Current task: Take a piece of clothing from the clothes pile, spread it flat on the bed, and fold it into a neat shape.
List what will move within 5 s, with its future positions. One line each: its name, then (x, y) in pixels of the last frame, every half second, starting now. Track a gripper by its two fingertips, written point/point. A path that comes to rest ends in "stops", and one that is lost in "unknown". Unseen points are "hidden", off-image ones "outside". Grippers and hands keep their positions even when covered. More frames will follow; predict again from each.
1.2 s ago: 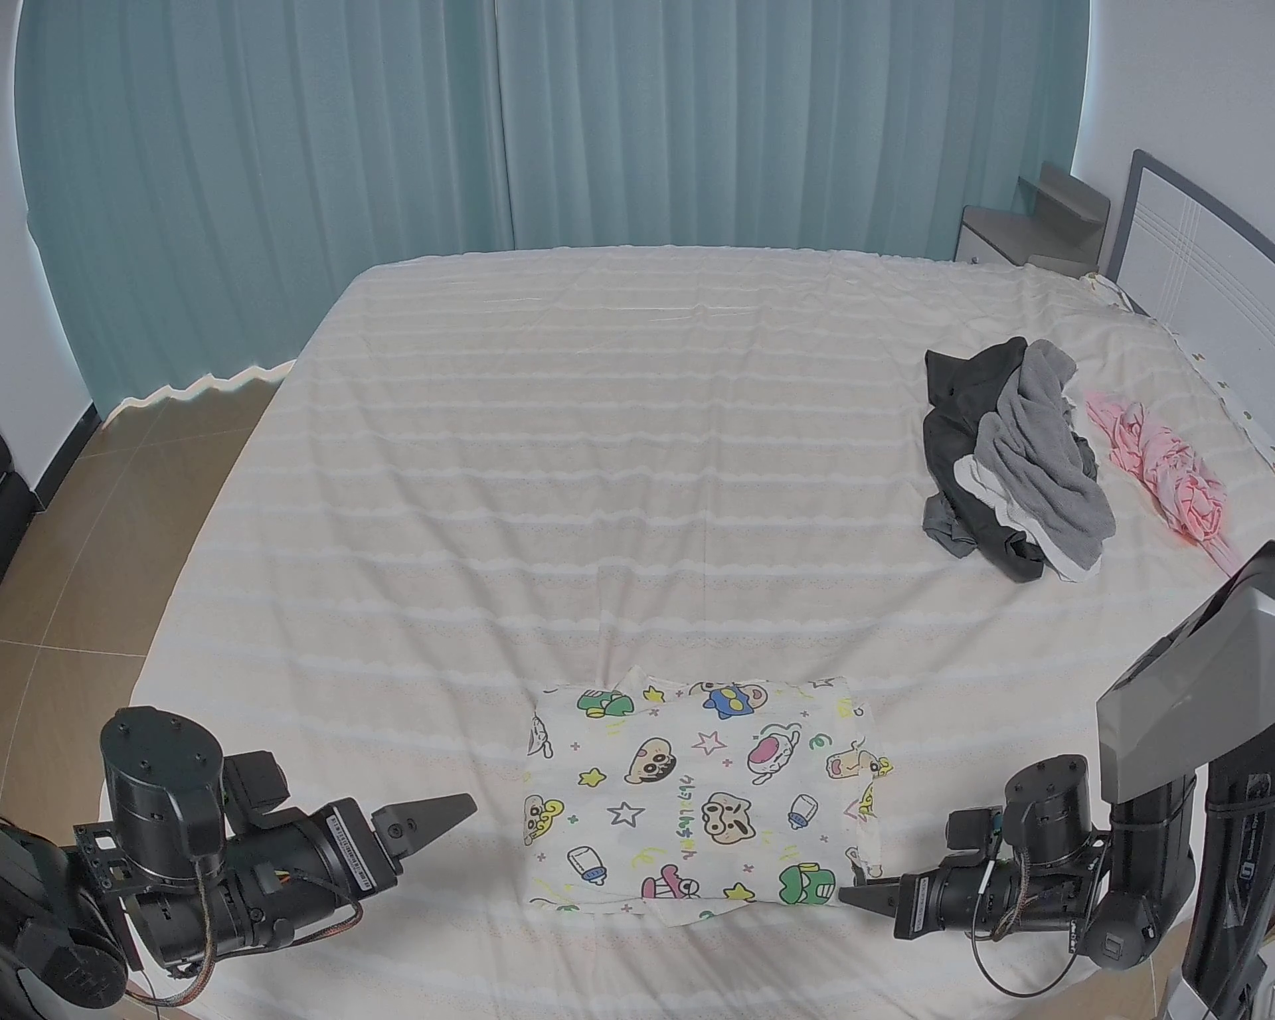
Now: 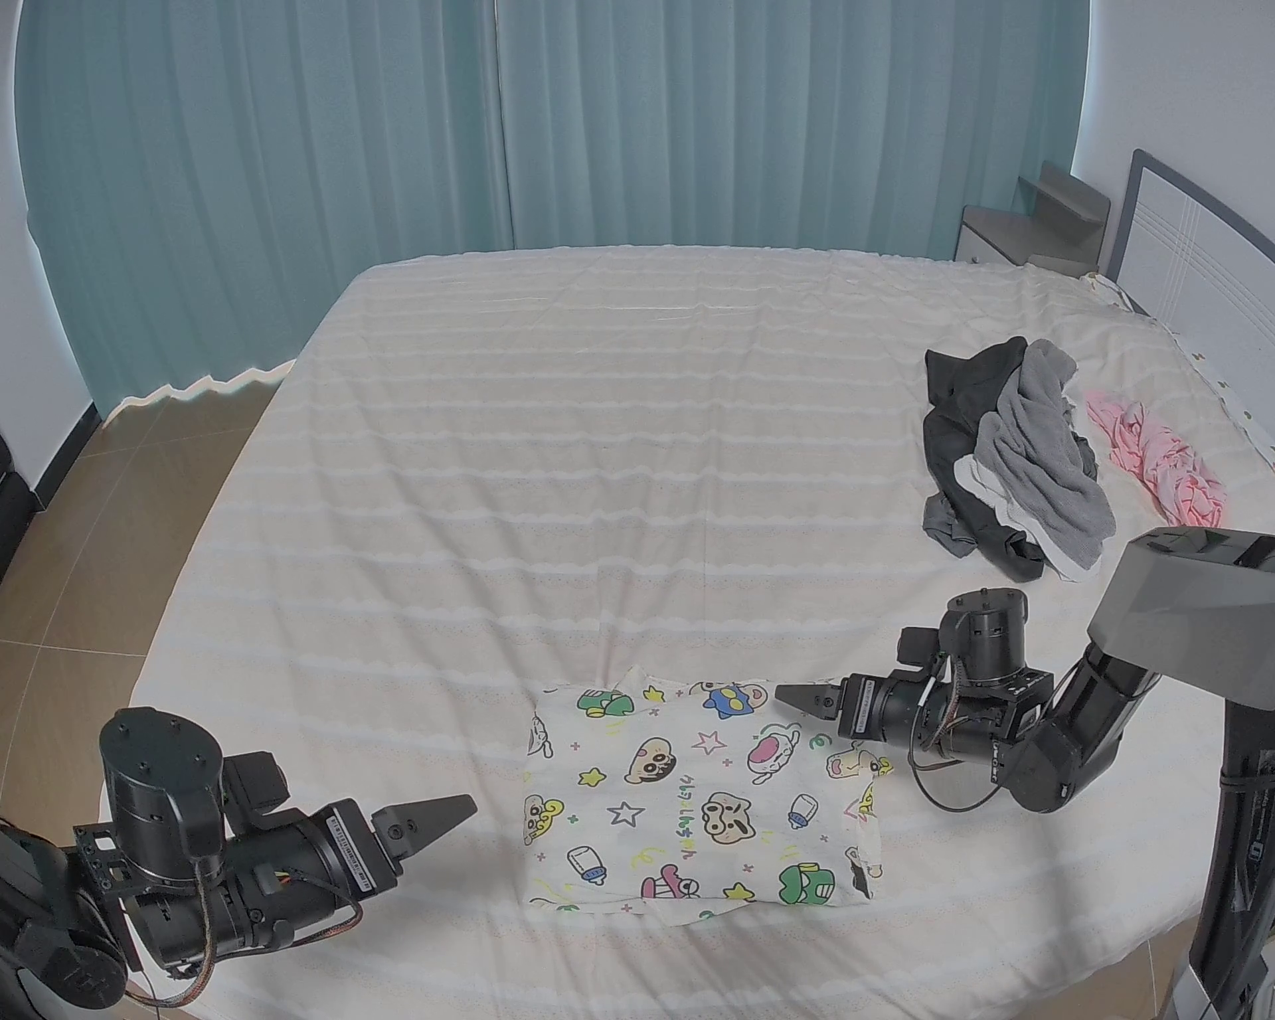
robot's left gripper: (386, 843)/(463, 803) (387, 845)/(464, 806) (387, 845)/(464, 806) (388, 847)/(466, 809) (429, 778)/(520, 744) (495, 761)/(578, 743) (523, 775)/(601, 756) (580, 773)/(603, 765) (585, 781)/(588, 780) (573, 751)/(577, 749) (556, 748)/(560, 746)
robot's right gripper: (779, 680)/(846, 688) (776, 681)/(821, 687) (825, 649)/(828, 649) (811, 653)/(860, 663) (851, 701)/(916, 712) (818, 768)/(886, 772) (783, 776)/(851, 782) (752, 776)/(817, 784) (778, 777)/(782, 778) (776, 772)/(779, 773) (766, 775)/(770, 775)

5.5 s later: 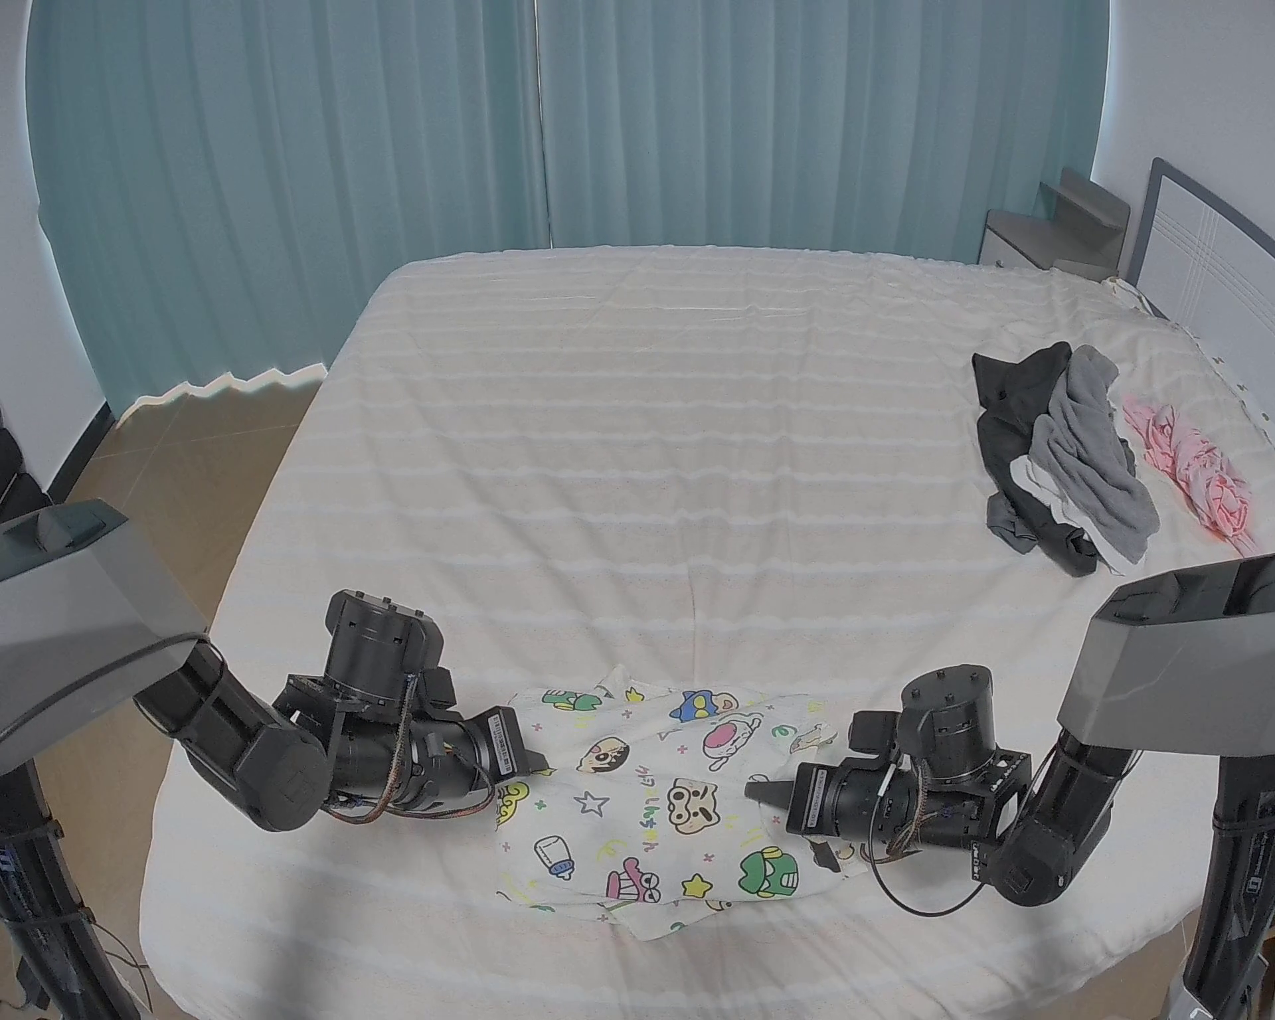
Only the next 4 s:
robot's left gripper: (536, 758)/(539, 757) (527, 767)/(531, 766) (519, 775)/(522, 774) (497, 791)/(548, 773) (450, 848)/(532, 829) (430, 908)/(515, 897) (349, 824)/(433, 799) (149, 771)/(224, 746) outside/(23, 764)
robot's right gripper: (748, 777)/(752, 777) (740, 779)/(744, 779) (739, 781)/(743, 781) (713, 797)/(771, 802) (735, 830)/(807, 834) (791, 877)/(873, 872) (869, 807)/(950, 804) (1069, 711)/(1138, 718) (1223, 755)/outside

